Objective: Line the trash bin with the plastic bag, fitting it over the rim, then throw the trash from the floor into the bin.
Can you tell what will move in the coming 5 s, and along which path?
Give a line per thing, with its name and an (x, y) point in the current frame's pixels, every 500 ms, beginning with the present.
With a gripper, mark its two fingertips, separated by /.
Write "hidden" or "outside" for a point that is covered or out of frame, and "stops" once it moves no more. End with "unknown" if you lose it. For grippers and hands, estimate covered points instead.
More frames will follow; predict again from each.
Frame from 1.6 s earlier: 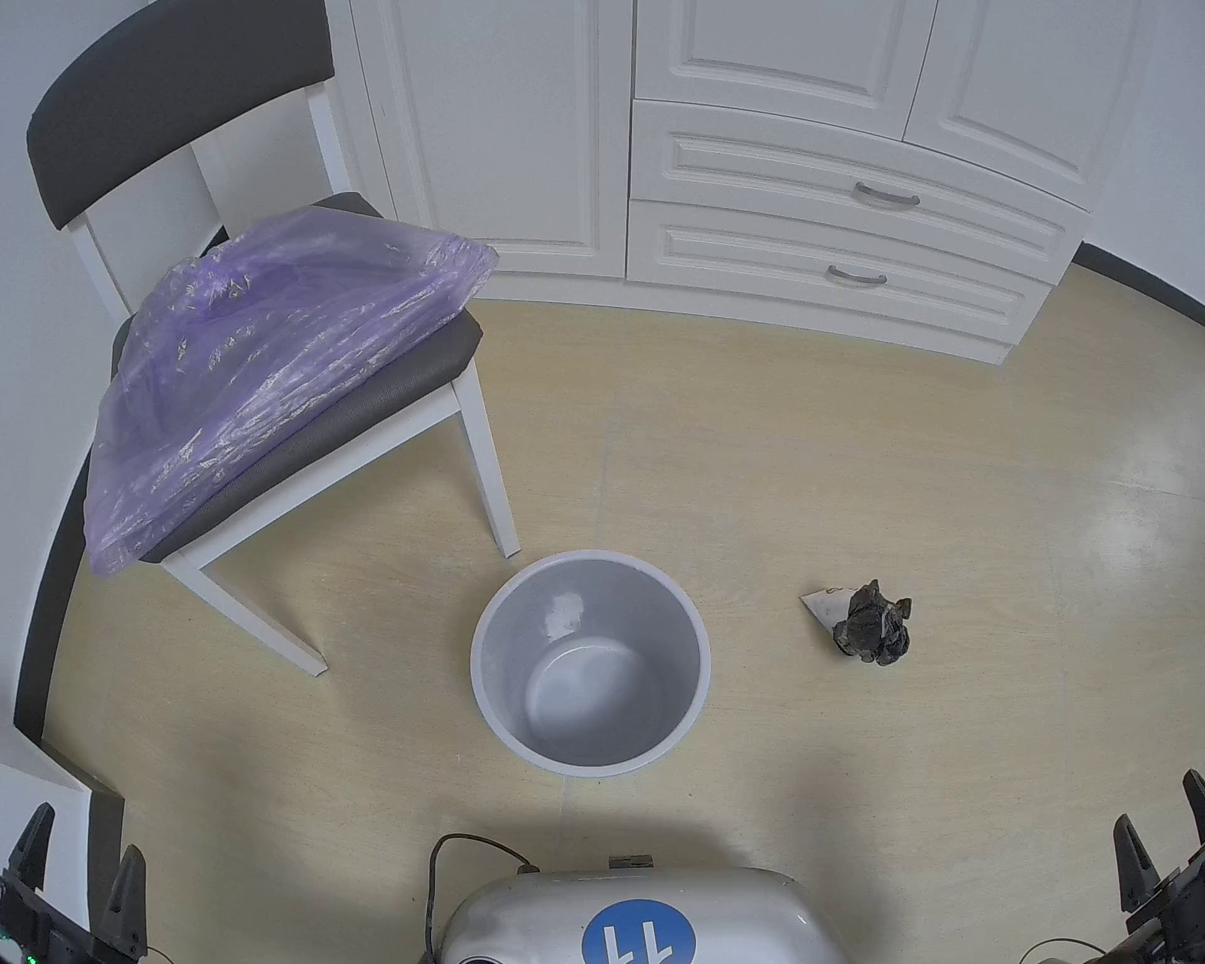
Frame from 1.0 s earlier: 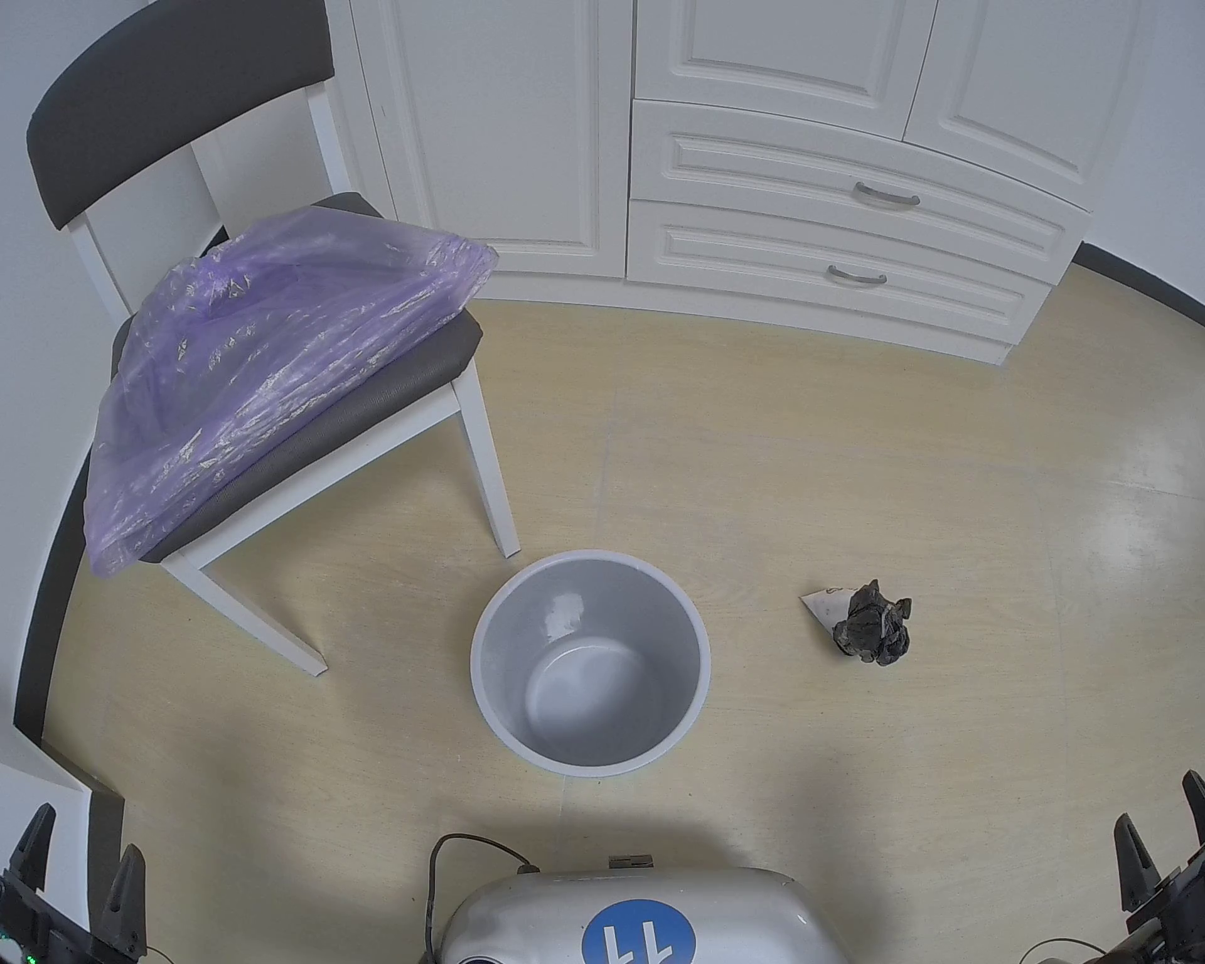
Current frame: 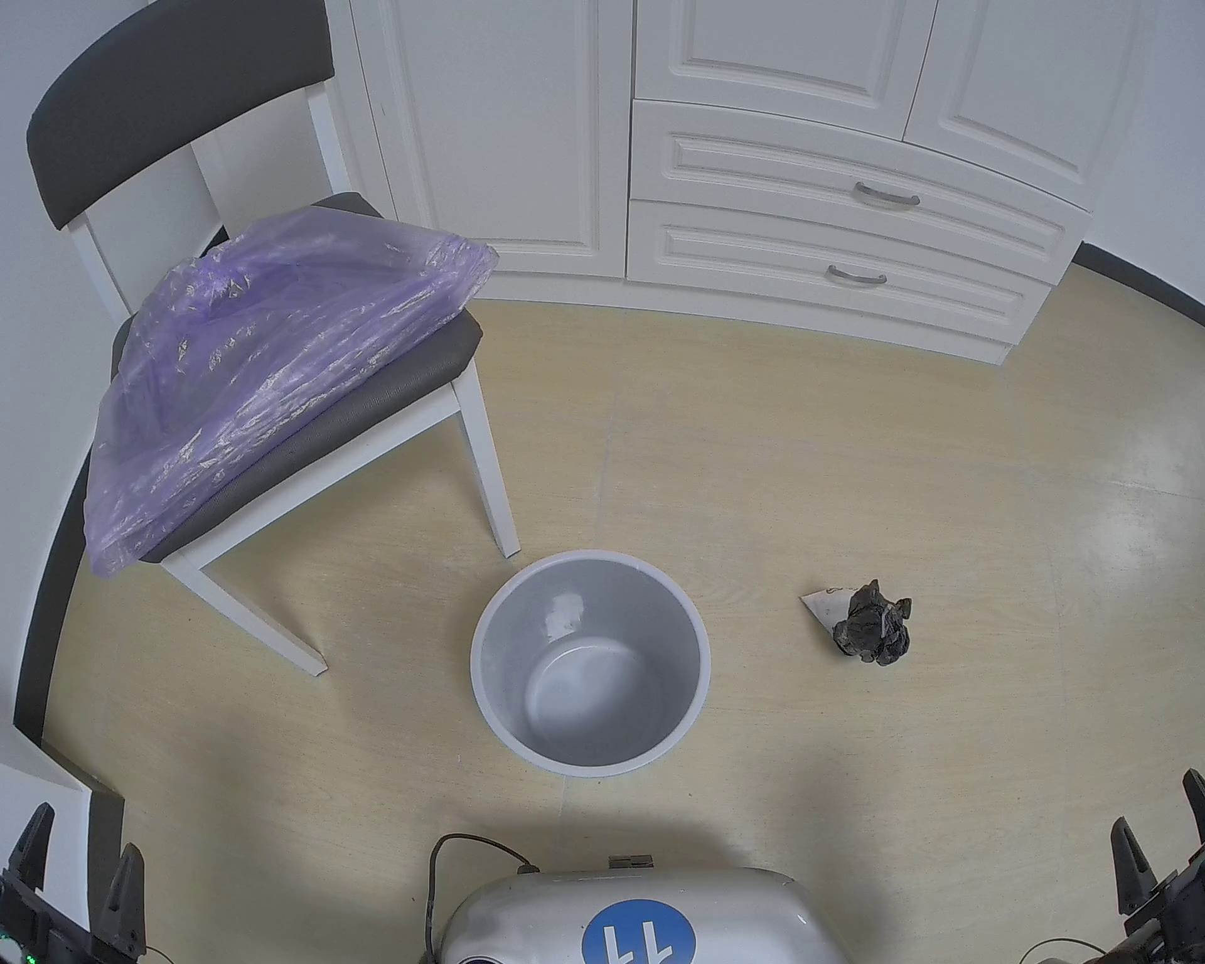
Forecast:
robot's left gripper: (50, 809)/(131, 845) (54, 806)/(144, 856) (46, 805)/(127, 841) outside/(54, 784) outside/(40, 644) outside/(80, 637) (17, 623)/(105, 646) (35, 576)/(119, 580) (38, 569)/(118, 563) (29, 566)/(107, 557) (31, 549)/(105, 531)
robot's right gripper: (1120, 822)/(1186, 777) (1115, 828)/(1185, 775) (1135, 807)/(1197, 768) (1196, 733)/outside outside (1148, 334)/(1199, 392) (1030, 394)/(1103, 437) (1008, 408)/(1085, 448) (1004, 405)/(1079, 447) (1027, 391)/(1098, 435) (1058, 355)/(1121, 410)

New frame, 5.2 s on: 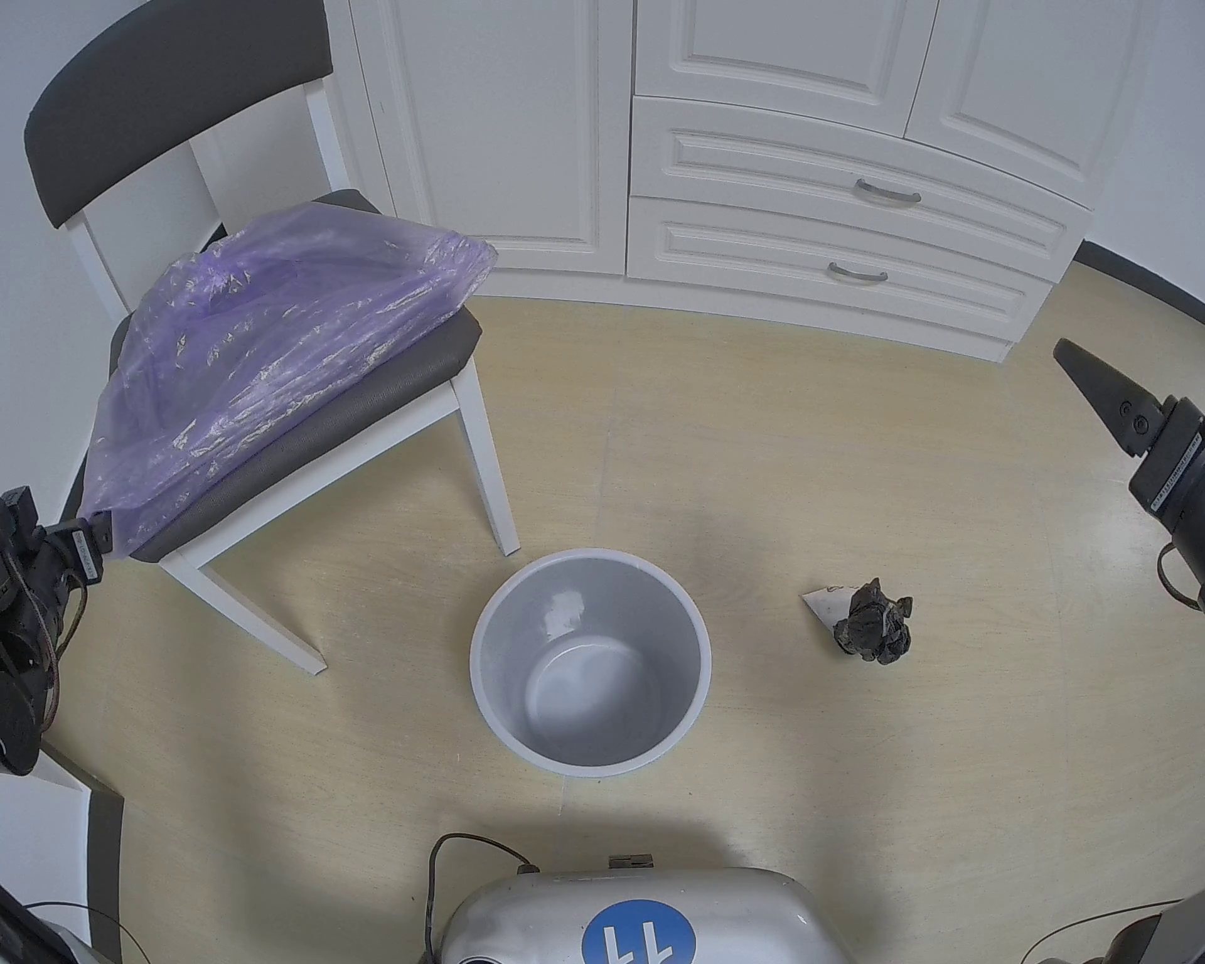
purple plastic bag: (262, 352) (261, 350) (260, 348) (257, 351) (253, 361) (272, 358) (303, 345) (334, 346) (356, 366) (364, 382) (376, 401)
robot's left gripper: (26, 525)/(100, 504) (16, 494)/(91, 471) (6, 480)/(82, 459) (11, 475)/(70, 458) (45, 471)/(49, 470) (97, 459)/(102, 459) (192, 376)/(198, 376) (237, 346)/(244, 346) (275, 346)/(283, 347) (271, 324)/(279, 325) (274, 321)/(282, 322)
robot's right gripper: (1064, 349)/(1125, 406) (1068, 351)/(1126, 408) (1057, 369)/(1117, 421) (1052, 379)/(1114, 428) (1033, 390)/(1097, 432) (950, 311)/(1032, 362) (896, 376)/(993, 403) (849, 425)/(954, 439) (790, 519)/(904, 507) (742, 587)/(858, 566) (710, 602)/(824, 588)

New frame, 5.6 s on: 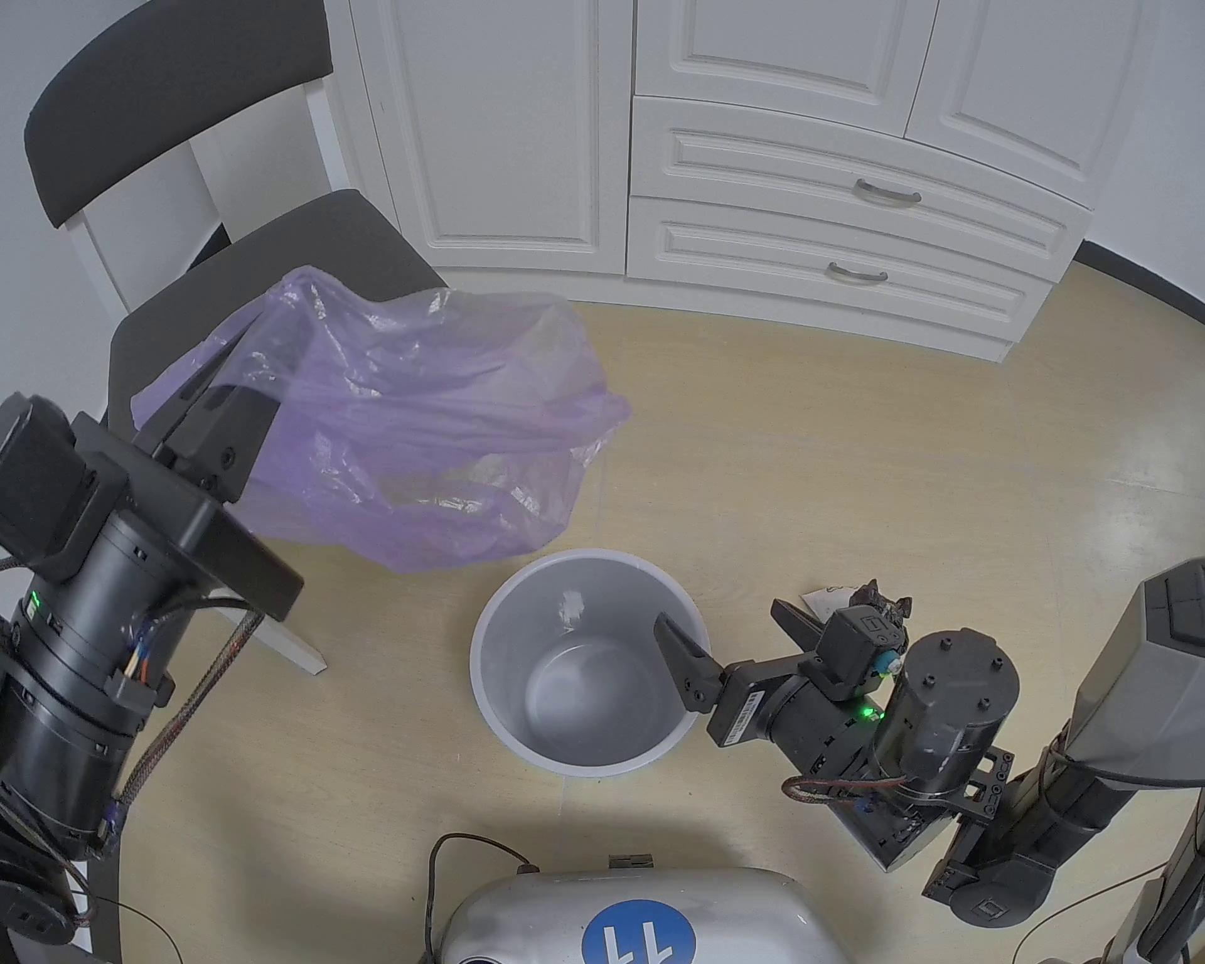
purple plastic bag: (390, 424) (414, 466) (430, 511) (430, 526) (417, 492) (404, 457) (406, 447) (408, 444) (406, 440) (405, 436) (406, 424)
robot's left gripper: (295, 314)/(304, 315) (294, 288)/(303, 289) (342, 267)/(351, 267) (342, 231)/(351, 229) (304, 172)/(312, 168) (282, 139)/(290, 133) (281, 132)/(289, 127) (278, 132)/(285, 126) (276, 133)/(284, 127) (267, 121)/(274, 115) (255, 111)/(262, 105)
robot's right gripper: (665, 621)/(775, 608) (649, 630)/(757, 620) (622, 687)/(729, 670) (600, 734)/(704, 716) (584, 721)/(684, 716) (571, 689)/(665, 700) (575, 669)/(664, 689) (581, 668)/(669, 689) (587, 671)/(676, 690) (595, 647)/(684, 668) (617, 616)/(703, 643)

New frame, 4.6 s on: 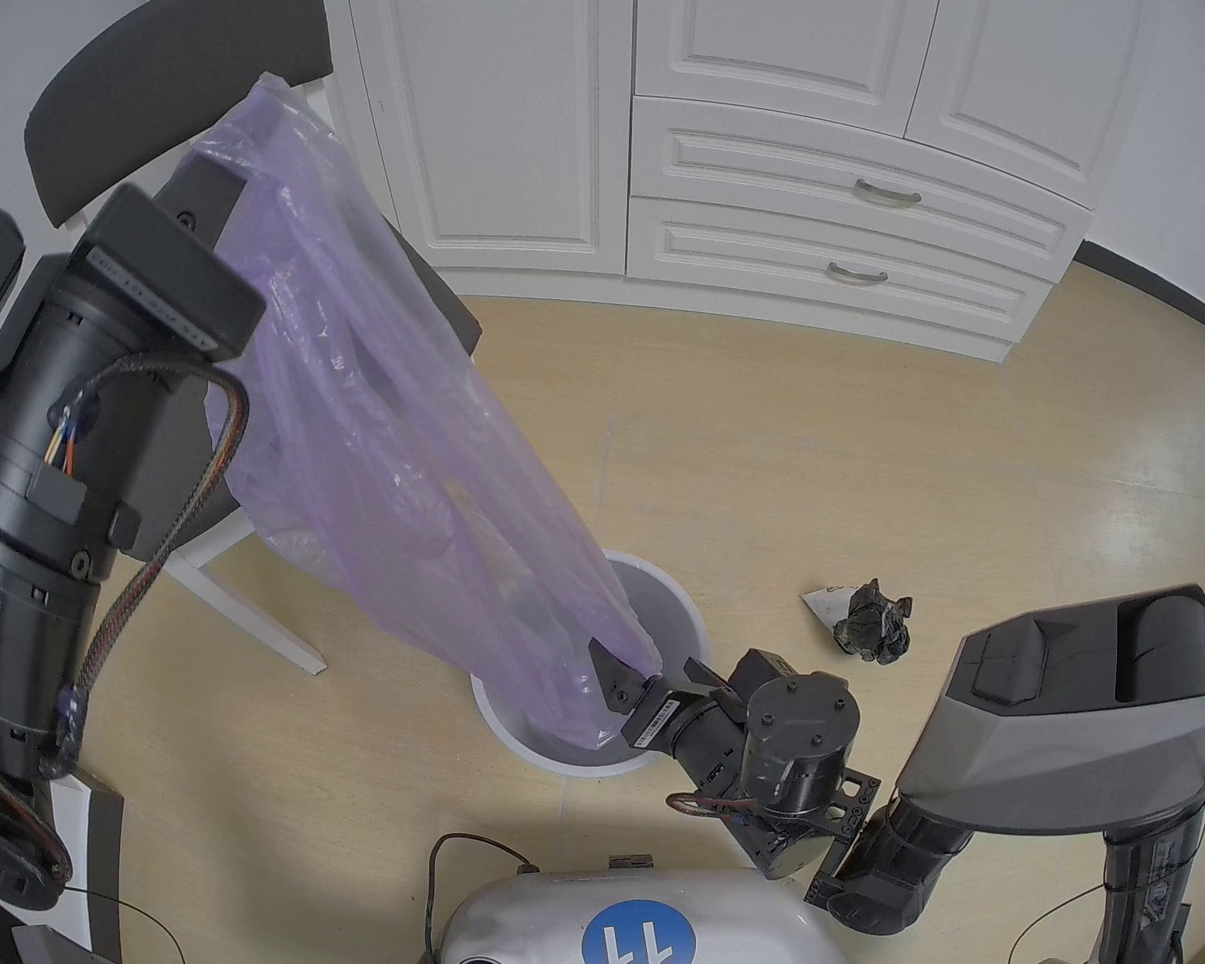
purple plastic bag: (405, 435) (406, 421) (463, 447) (534, 482) (589, 491) (636, 516) (643, 548) (639, 581) (644, 596) (650, 605) (652, 606)
robot's left gripper: (264, 117)/(271, 111) (254, 111)/(262, 105) (286, 170)/(294, 166) (327, 328)/(335, 327) (347, 398)/(354, 397) (337, 460)/(343, 462) (317, 475)/(323, 478) (300, 469)/(306, 471) (290, 471)/(297, 473) (283, 480)/(289, 482) (283, 484)/(290, 486)
robot's right gripper: (600, 640)/(689, 663) (621, 614)/(701, 640) (679, 592)/(684, 593) (766, 512)/(770, 513) (847, 465)/(853, 467) (948, 477)/(954, 477) (993, 556)/(999, 553) (1002, 584)/(1008, 581) (1006, 597)/(1012, 594) (1014, 606)/(1020, 603) (1014, 608)/(1020, 604)

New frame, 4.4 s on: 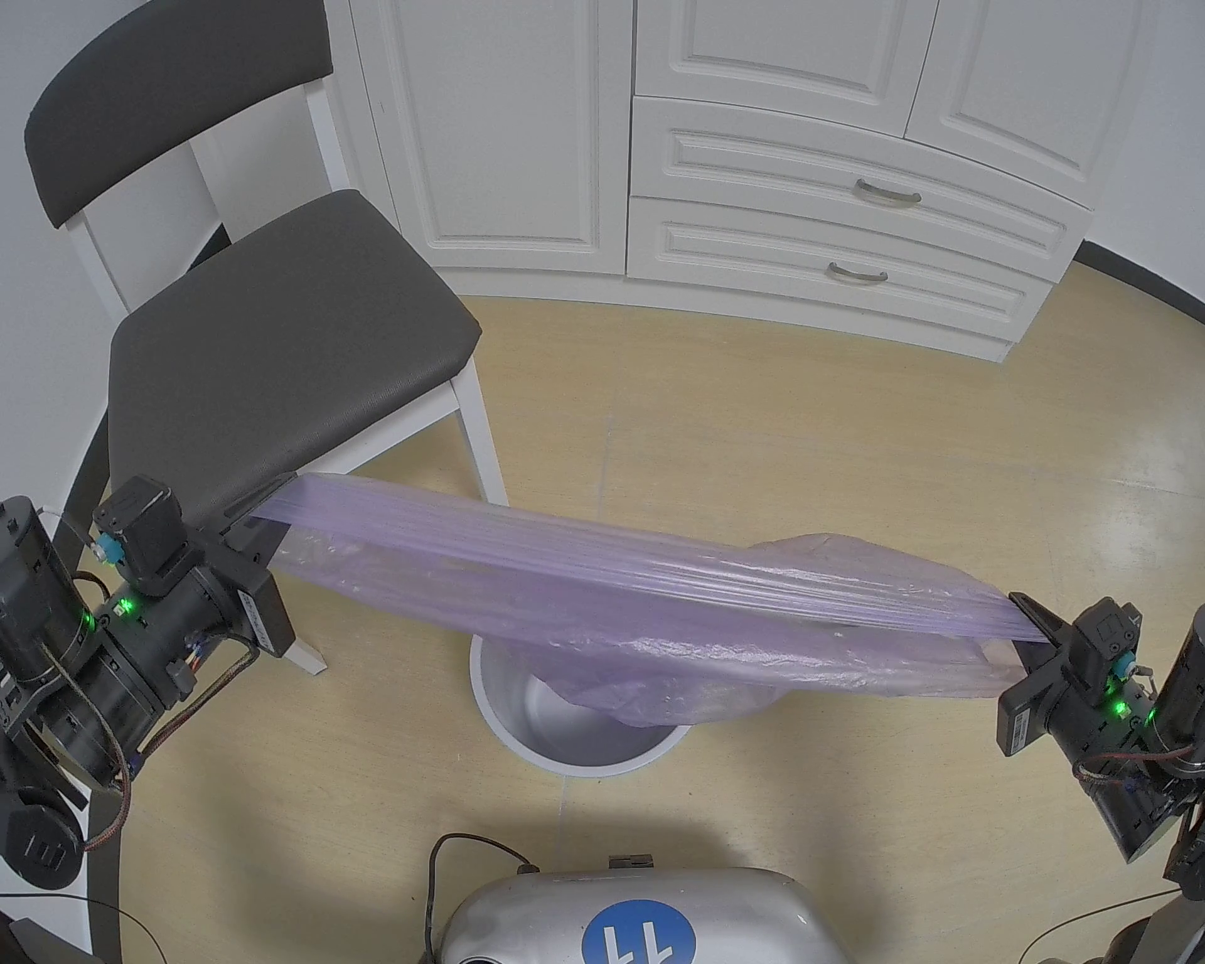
purple plastic bag: (650, 604) (652, 606) (654, 607) (654, 612) (648, 631) (642, 650) (635, 660) (627, 665) (620, 674) (619, 679) (631, 677)
robot's left gripper: (285, 480)/(291, 482) (283, 483)/(290, 485) (277, 483)/(283, 486) (280, 481)/(286, 484) (352, 475)/(359, 478) (515, 525)/(524, 529) (607, 569)/(616, 572) (625, 601)/(634, 605) (622, 621)/(630, 624) (598, 604)/(605, 605) (612, 617)/(618, 618)
robot's right gripper: (1013, 604)/(1019, 601) (1014, 607)/(1019, 604) (1020, 608)/(1025, 604) (1017, 603)/(1022, 600) (949, 569)/(955, 565) (833, 621)/(840, 617) (768, 588)/(775, 585) (717, 618)/(724, 615) (730, 612)/(736, 612) (728, 600)/(733, 601) (748, 588)/(753, 588)

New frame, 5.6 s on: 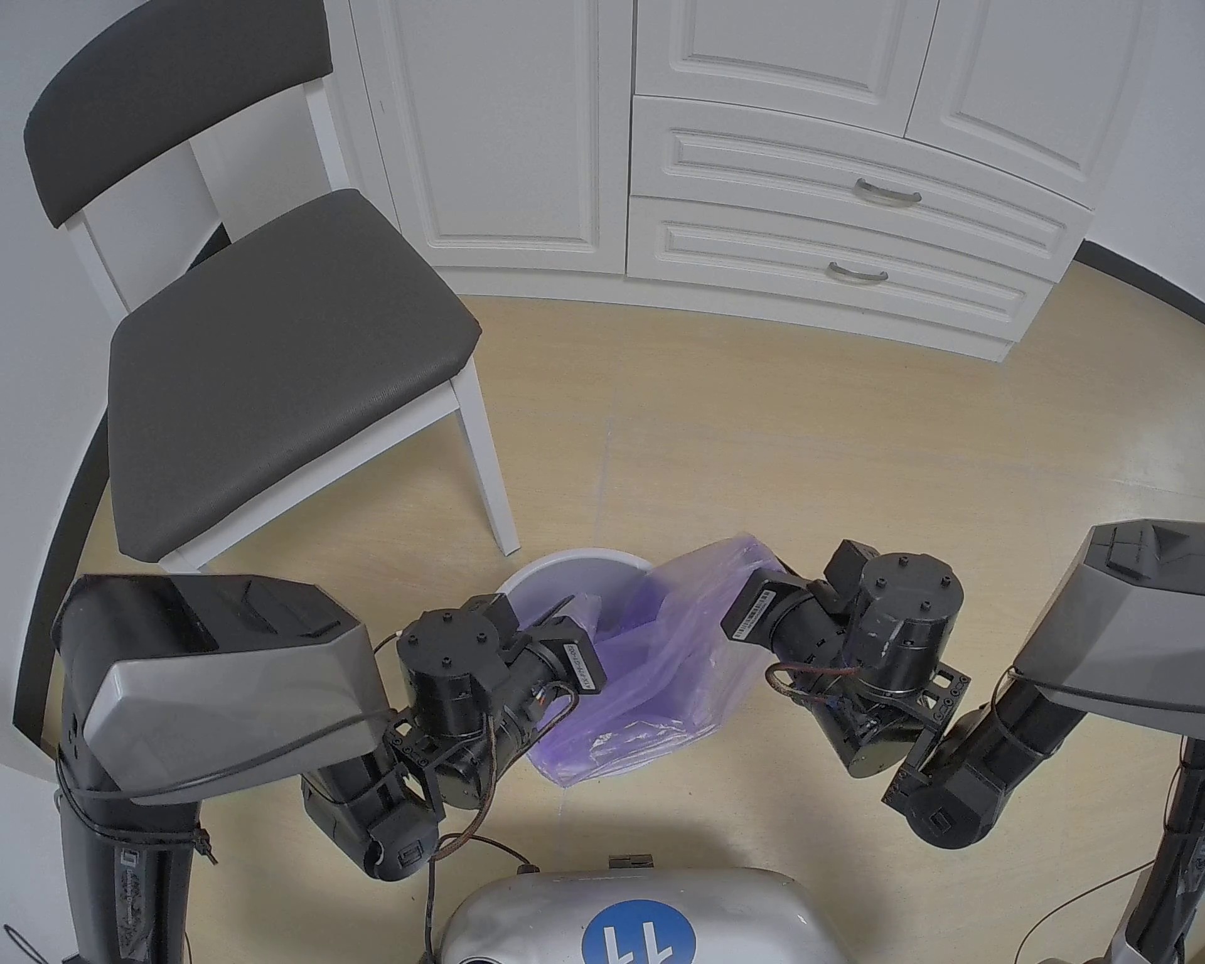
purple plastic bag: (635, 663) (627, 651) (631, 655) (623, 657) (627, 680) (638, 720) (637, 728) (632, 728) (628, 727) (633, 734) (640, 744)
robot's left gripper: (572, 603)/(577, 603) (490, 561)/(495, 560) (451, 578)/(456, 578) (406, 583)/(411, 583) (395, 603)/(399, 604) (411, 678)/(415, 681) (409, 715)/(413, 718) (426, 702)/(430, 705) (434, 691)/(439, 693) stops
robot's right gripper: (751, 550)/(756, 551) (776, 528)/(781, 530) (822, 551)/(827, 552) (853, 603)/(857, 602) (871, 673)/(875, 671) (882, 738)/(886, 735) (876, 779)/(880, 776) (844, 771)/(849, 769) (815, 781)/(881, 739) (812, 781)/(884, 714) (843, 744)/(912, 682)

